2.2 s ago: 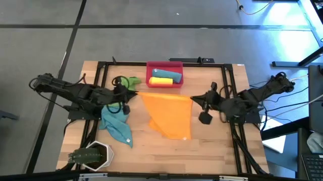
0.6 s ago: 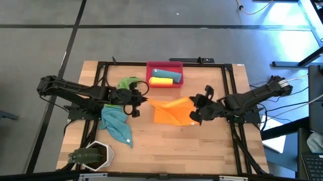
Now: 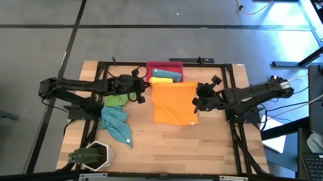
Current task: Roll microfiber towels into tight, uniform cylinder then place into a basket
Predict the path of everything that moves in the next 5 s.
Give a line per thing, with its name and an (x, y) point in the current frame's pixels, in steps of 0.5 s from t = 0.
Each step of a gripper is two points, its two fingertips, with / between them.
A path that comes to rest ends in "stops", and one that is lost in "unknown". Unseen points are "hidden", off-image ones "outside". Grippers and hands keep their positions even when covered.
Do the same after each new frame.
orange microfiber towel: (175, 103) (177, 101) (176, 105) (176, 109) (176, 108) (176, 108) (175, 109) stops
robot's left gripper: (152, 84)/(152, 84) (154, 79)/(154, 79) (155, 85)/(155, 85) (153, 96)/(153, 96) (153, 89)/(153, 89) (154, 97)/(154, 97) (156, 105)/(156, 105) (155, 116)/(155, 117) (156, 114)/(155, 119) (157, 105)/(157, 110) (158, 104)/(158, 110)
robot's right gripper: (198, 84)/(198, 84) (203, 79)/(203, 79) (198, 89)/(198, 89) (199, 98)/(199, 98) (200, 91)/(200, 91) (196, 93)/(196, 93) (195, 104)/(195, 104) (196, 118)/(196, 116) (195, 110)/(195, 108) (198, 106)/(198, 105) (196, 103)/(196, 102)

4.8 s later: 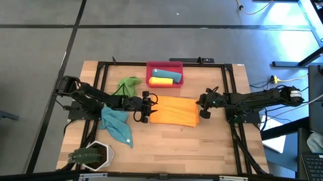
robot's left gripper: (158, 104)/(158, 110) (159, 104)/(159, 110) (159, 104)/(159, 110) (159, 104)/(159, 110) (158, 107)/(158, 112) (160, 105)/(160, 111) (165, 103)/(165, 109) (169, 100)/(169, 106) (168, 104)/(168, 110) stops
robot's right gripper: (196, 103)/(196, 103) (197, 98)/(197, 98) (195, 102)/(195, 102) (196, 94)/(196, 94) (192, 94)/(192, 94) (196, 106)/(196, 106) (199, 109)/(199, 109) (202, 114)/(202, 114) (196, 123)/(196, 123) (186, 143)/(186, 143) (197, 122)/(197, 122)

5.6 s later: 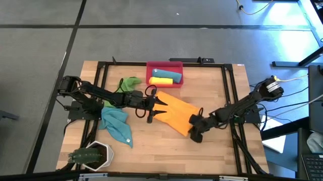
robot's left gripper: (168, 106)/(167, 112) (167, 106)/(167, 112) (167, 105)/(167, 111) (167, 106)/(167, 112) (167, 106)/(166, 112) (167, 106)/(166, 112) (167, 106)/(166, 112) (167, 106)/(166, 112) (167, 106)/(166, 112) (166, 107)/(165, 113) (152, 111)/(151, 117)
robot's right gripper: (189, 134)/(189, 134) (193, 128)/(193, 128) (188, 132)/(188, 132) (183, 135)/(183, 135) (189, 132)/(189, 128) (181, 143)/(179, 137) (175, 147)/(174, 141) (174, 145)/(173, 142) (173, 138)/(173, 138) (181, 123)/(181, 123) (184, 114)/(184, 114)

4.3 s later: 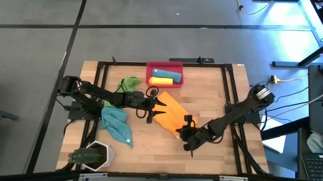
robot's left gripper: (167, 106)/(166, 112) (158, 109)/(157, 116) (150, 109)/(149, 115) (150, 109)/(149, 115) (150, 110)/(149, 113) (154, 110)/(154, 110) (156, 105)/(156, 105) (160, 96)/(160, 96) (165, 84)/(165, 84) (165, 81)/(165, 81) (160, 99)/(160, 99)
robot's right gripper: (177, 131)/(177, 131) (184, 116)/(184, 116) (184, 115)/(184, 115) (184, 115)/(184, 115) (184, 115)/(184, 115) (186, 114)/(186, 114) (190, 111)/(190, 111) (197, 104)/(197, 104) (202, 94)/(202, 94) (204, 94)/(204, 94) (194, 115)/(194, 115)

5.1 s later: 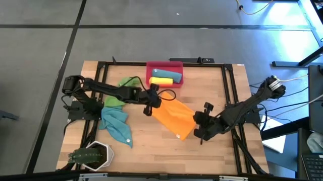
orange microfiber towel: (175, 115) (177, 111) (175, 112) (174, 114) (174, 115) (174, 116) (174, 116) (174, 116) (174, 116) (172, 119) (170, 125)
robot's left gripper: (160, 100)/(160, 100) (167, 84)/(167, 84) (165, 86)/(165, 86) (161, 96)/(161, 96) (156, 106)/(156, 106) (153, 111)/(153, 111) (153, 107)/(152, 110) (157, 104)/(156, 108) (166, 119)/(165, 123) (166, 122)/(165, 126) (159, 118)/(159, 121)
robot's right gripper: (194, 117)/(194, 117) (208, 101)/(208, 101) (200, 105)/(200, 105) (190, 121)/(190, 121) (186, 134)/(186, 134) (183, 138)/(183, 138) (183, 141)/(183, 136) (183, 125)/(184, 121) (181, 113)/(182, 110) (188, 113)/(189, 109) (188, 128)/(189, 125)

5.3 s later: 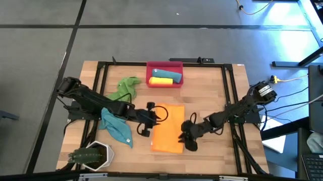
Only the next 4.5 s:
robot's left gripper: (161, 120)/(160, 124) (159, 129)/(158, 133) (155, 127)/(154, 130) (160, 108)/(160, 111) (160, 98)/(160, 101) (158, 99)/(159, 102) (155, 95)/(156, 98) (156, 111)/(156, 115) (151, 136)/(149, 139) (151, 145)/(148, 151)
robot's right gripper: (178, 142)/(178, 138) (181, 114)/(183, 111) (186, 112)/(188, 109) (185, 112)/(187, 109) (185, 112)/(187, 109) (185, 112)/(187, 109) (185, 112)/(187, 109) (183, 116)/(184, 112) (181, 143)/(180, 139) (181, 158)/(177, 150)

